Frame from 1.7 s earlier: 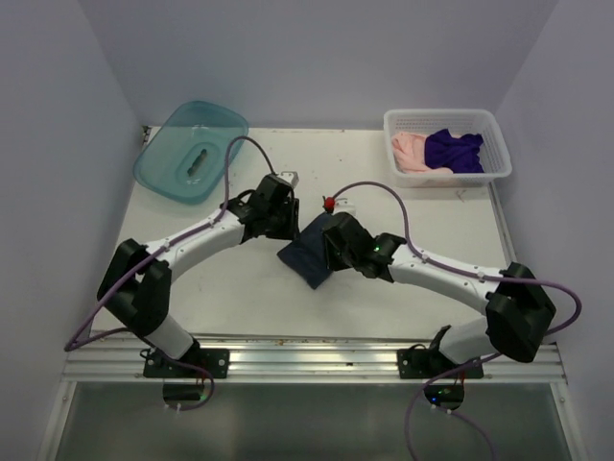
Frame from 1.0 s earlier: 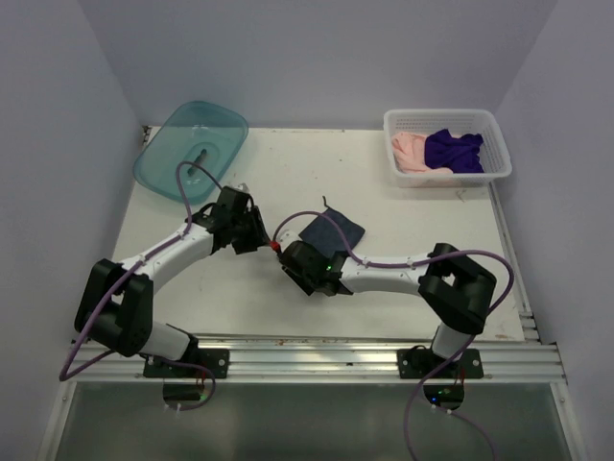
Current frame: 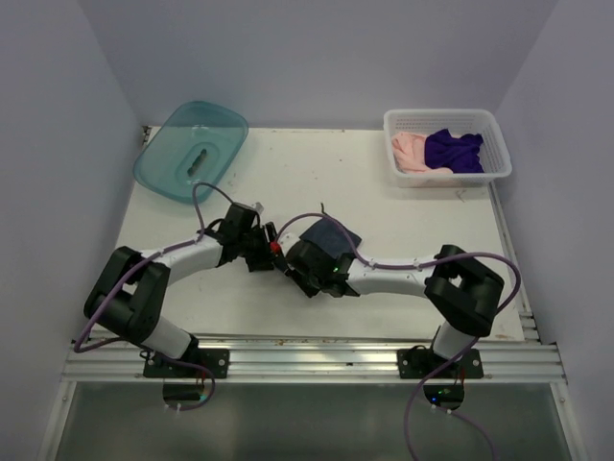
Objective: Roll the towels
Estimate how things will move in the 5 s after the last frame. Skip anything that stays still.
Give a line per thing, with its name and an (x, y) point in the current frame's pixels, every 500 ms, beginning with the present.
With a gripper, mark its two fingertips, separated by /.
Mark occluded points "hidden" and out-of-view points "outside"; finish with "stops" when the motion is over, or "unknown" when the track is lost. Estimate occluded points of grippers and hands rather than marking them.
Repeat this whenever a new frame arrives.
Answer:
robot's left gripper: (274, 266)/(289, 259) (277, 267)/(291, 261) (283, 264)/(284, 264) (282, 265)/(282, 265) (277, 266)/(287, 261) (270, 256)/(282, 249) (274, 257)/(282, 251) (283, 255)/(291, 250) (290, 253)/(297, 249) stops
robot's right gripper: (303, 282)/(303, 282) (303, 282)/(303, 282) (300, 284)/(312, 272) (287, 287)/(297, 274) (290, 281)/(291, 281) (291, 275)/(291, 275) (294, 274)/(294, 274) (296, 272)/(296, 272) (298, 273)/(300, 273) (307, 262)/(312, 261) (307, 271)/(307, 271)

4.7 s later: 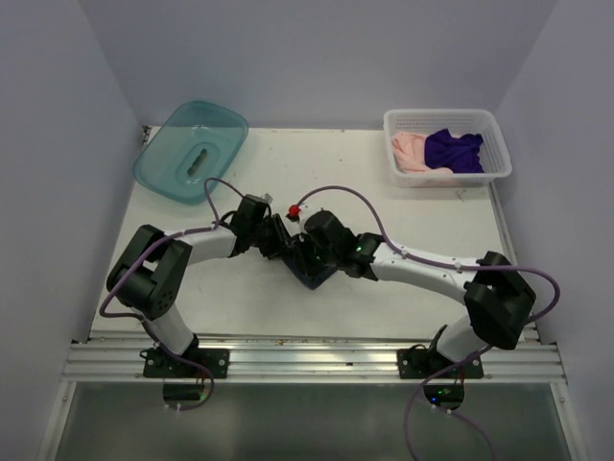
robot's left gripper: (292, 253)/(299, 249) (291, 253)/(298, 250) (291, 253)/(298, 250) (291, 254)/(298, 250) (291, 254)/(298, 250) (280, 250)/(295, 242) (270, 250)/(292, 239) (271, 259)/(293, 249) (281, 262)/(295, 255) stops
robot's right gripper: (296, 267)/(297, 266) (311, 269)/(311, 269) (318, 271)/(318, 271) (300, 280)/(311, 270) (307, 277)/(311, 274) (308, 275)/(308, 275) (301, 277)/(302, 277) (302, 277)/(302, 277) (302, 277)/(302, 277) (306, 267)/(318, 268) (287, 280)/(301, 267)

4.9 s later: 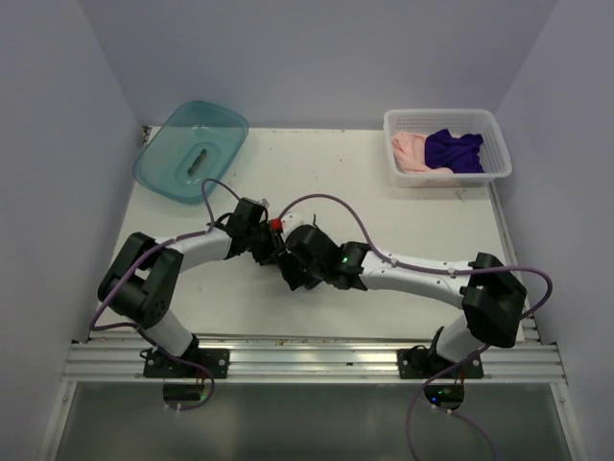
robot's left gripper: (283, 261)/(291, 257) (283, 260)/(291, 257) (278, 262)/(297, 253) (277, 259)/(299, 249) (281, 260)/(297, 252) (284, 262)/(294, 257) (284, 262)/(294, 257) (284, 262)/(294, 257) (279, 262)/(301, 251) stops
robot's right gripper: (286, 275)/(300, 264) (299, 282)/(309, 270) (302, 277)/(303, 275) (303, 275)/(304, 275) (302, 278)/(303, 278) (303, 278)/(319, 273) (282, 284)/(295, 269) (297, 283)/(306, 271) (304, 276)/(306, 274) (302, 278)/(305, 277) (301, 280)/(303, 279)

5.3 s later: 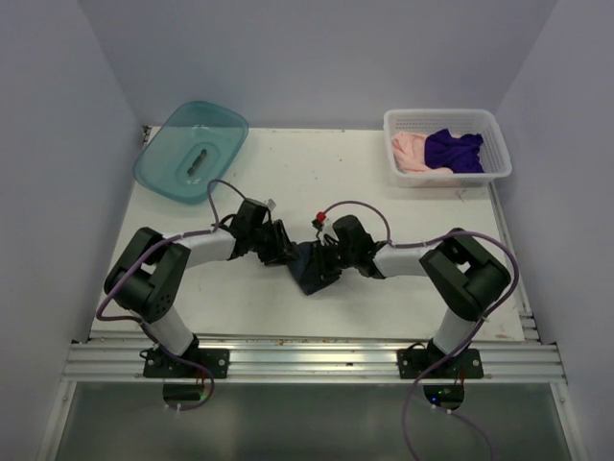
robot's left gripper: (290, 261)/(299, 257) (290, 262)/(297, 259) (288, 263)/(295, 260) (279, 263)/(302, 253) (280, 269)/(302, 258) (287, 268)/(296, 264) (289, 265)/(294, 262) (287, 265)/(292, 263) (287, 265)/(292, 263) (279, 265)/(299, 255) (280, 262)/(303, 251)
robot's right gripper: (300, 281)/(305, 280) (291, 279)/(309, 266) (301, 286)/(309, 276) (309, 281)/(311, 279) (301, 284)/(303, 283) (301, 285)/(302, 284) (302, 286)/(314, 281) (293, 283)/(309, 269) (294, 289)/(303, 277) (303, 283)/(305, 280) (309, 279)/(311, 277)

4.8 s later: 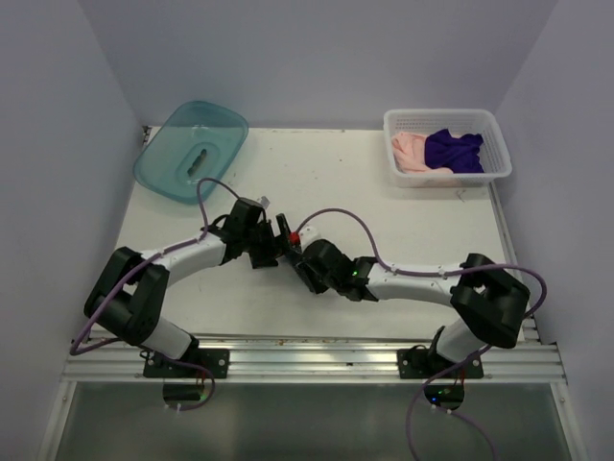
dark blue towel: (307, 267) (307, 268) (306, 270) (305, 269) (304, 269) (302, 267) (301, 267) (300, 266) (300, 265) (297, 258) (277, 200)
robot's left gripper: (278, 263)/(301, 252) (283, 266)/(305, 256) (293, 264)/(303, 260) (293, 264)/(301, 261) (292, 264)/(300, 261) (284, 263)/(306, 254) (285, 259)/(306, 250) (285, 265)/(305, 257) (294, 269)/(308, 263) (297, 264)/(303, 262) (278, 203)/(283, 200)
robot's right gripper: (309, 279)/(311, 277) (308, 277)/(310, 277) (304, 279)/(311, 278) (295, 271)/(309, 261) (303, 292)/(313, 278) (307, 284)/(311, 280) (304, 285)/(308, 283) (300, 283)/(303, 282) (301, 283)/(304, 282) (302, 277)/(319, 275) (331, 254)/(353, 250)

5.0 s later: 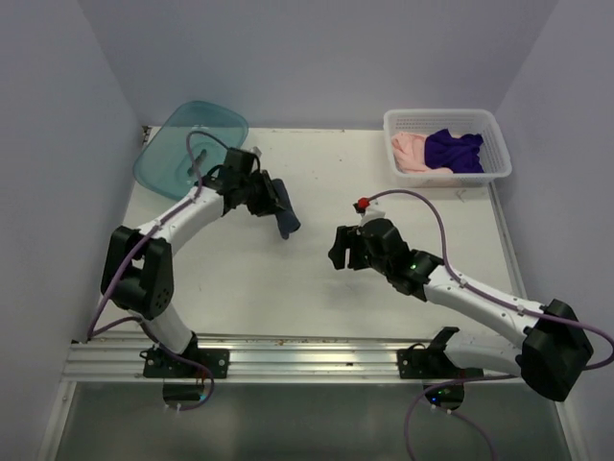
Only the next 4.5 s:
dark blue towel: (282, 207) (219, 121) (210, 116) (215, 134) (217, 136) (214, 138) (211, 141) (209, 143) (210, 143) (207, 138)
robot's left gripper: (281, 210)/(286, 208) (219, 122)/(222, 118) (213, 119)/(216, 116) (216, 135)/(218, 131) (218, 141)/(221, 136) (216, 144)/(224, 134) (213, 151)/(226, 136) (207, 149)/(223, 133) (198, 135)/(221, 121) (237, 170)/(267, 164)
robot's right gripper: (329, 254)/(351, 250) (332, 258)/(354, 254) (322, 258)/(344, 254) (317, 258)/(339, 254) (315, 257)/(336, 253) (314, 256)/(336, 252) (320, 258)/(341, 254) (322, 262)/(344, 258) (331, 253)/(354, 248) (372, 206)/(400, 209)

